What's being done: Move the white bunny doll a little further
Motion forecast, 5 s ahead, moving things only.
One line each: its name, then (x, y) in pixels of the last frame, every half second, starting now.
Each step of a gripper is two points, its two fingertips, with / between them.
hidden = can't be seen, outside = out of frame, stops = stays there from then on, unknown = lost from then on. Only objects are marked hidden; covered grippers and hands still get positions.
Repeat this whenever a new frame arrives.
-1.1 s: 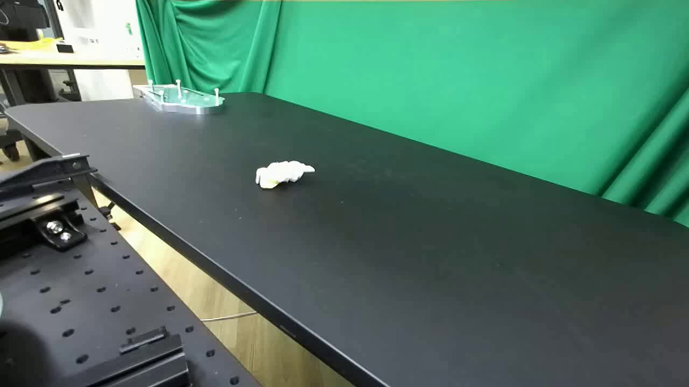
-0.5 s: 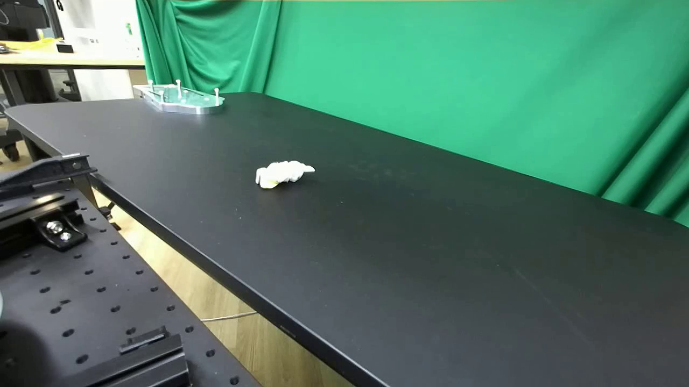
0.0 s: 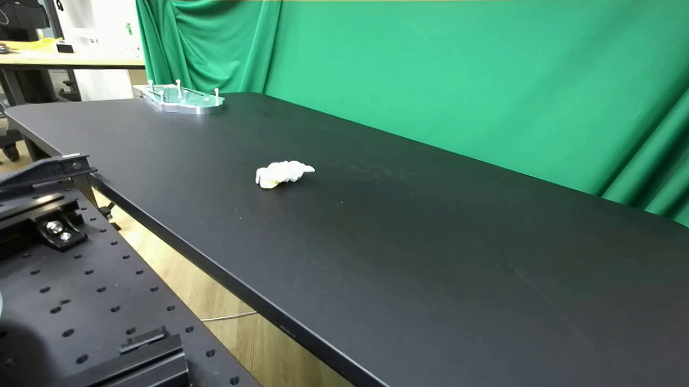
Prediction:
white bunny doll: (283, 173) (283, 173) (283, 173) (283, 173) (283, 173) (283, 173) (284, 174) (286, 174) (299, 164) (310, 155) (317, 152)
black two-finger robot gripper: outside outside (280, 50)/(334, 58) (268, 108)/(314, 123) (266, 142)/(307, 159) (268, 165)/(305, 183) (270, 175)/(292, 189) (273, 182)/(280, 192) (287, 171)/(300, 179) (298, 163)/(315, 169) (303, 161)/(324, 166)

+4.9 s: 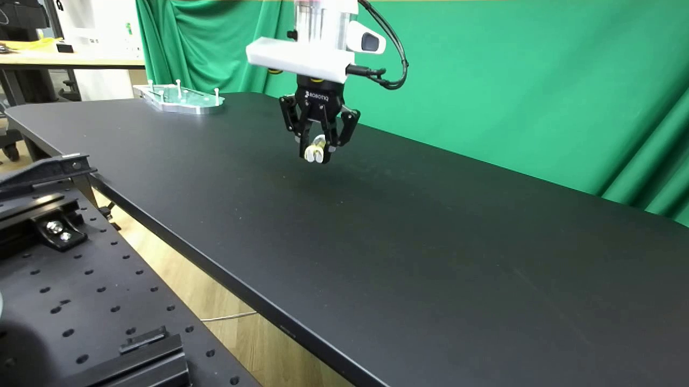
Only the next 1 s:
white bunny doll: (317, 149) (317, 161) (320, 169)
black two-finger robot gripper: (304, 158)/(324, 163) (302, 167)/(325, 174) (299, 163)/(339, 178)

